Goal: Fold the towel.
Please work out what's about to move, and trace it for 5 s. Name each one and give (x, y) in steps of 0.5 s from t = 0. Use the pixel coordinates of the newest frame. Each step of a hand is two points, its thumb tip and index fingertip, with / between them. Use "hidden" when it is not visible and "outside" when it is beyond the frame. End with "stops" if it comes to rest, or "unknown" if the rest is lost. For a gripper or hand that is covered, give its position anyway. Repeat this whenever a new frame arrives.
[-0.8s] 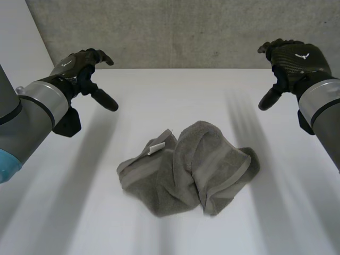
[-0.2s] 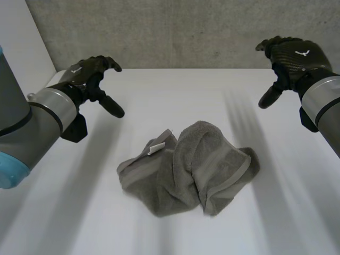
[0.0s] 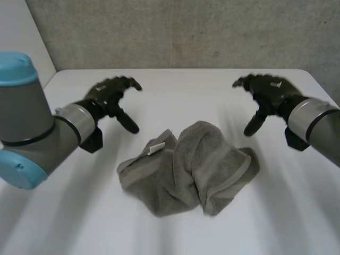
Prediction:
grey towel: (189, 169) (189, 169) (186, 172) (183, 174) (181, 174) (181, 174) (180, 178) (180, 181) (187, 182) stops
left robot hand: (136, 131)/(140, 89) (155, 162)/(166, 133) (131, 154)/(139, 139) (116, 157)/(123, 137) (121, 162)/(130, 126) (127, 164)/(141, 133) (123, 178)/(136, 158) (122, 180)/(129, 171) (108, 165)/(118, 157) (111, 168)/(122, 161) (119, 179)/(129, 165)
right robot hand: (247, 133)/(234, 86) (232, 167)/(223, 130) (241, 162)/(232, 145) (257, 165)/(239, 149) (258, 172)/(236, 135) (232, 173)/(222, 134) (228, 175)/(219, 145) (233, 164)/(225, 152) (261, 171)/(249, 158) (256, 175)/(242, 161) (253, 181)/(240, 168)

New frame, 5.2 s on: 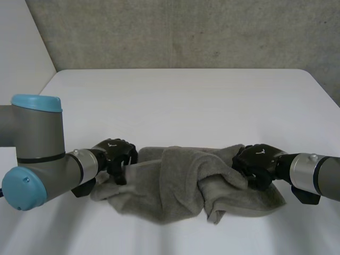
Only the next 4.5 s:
grey towel: (187, 183) (188, 183) (187, 40) (184, 116) (184, 134) (186, 137) (186, 141) stops
left robot hand: (122, 183)/(132, 166) (114, 169)/(124, 159) outside (92, 147)/(98, 138) (95, 135)/(102, 126) (99, 119)/(106, 110) (102, 113)/(110, 97) (108, 115)/(117, 91) (118, 127)/(126, 96) (127, 140)/(136, 100)
right robot hand: (252, 184)/(240, 171) (263, 177)/(250, 167) outside (255, 164)/(240, 151) (260, 145)/(247, 132) (266, 121)/(256, 109) (263, 117)/(248, 93) (258, 122)/(241, 88) (253, 132)/(243, 100) (248, 142)/(246, 112)

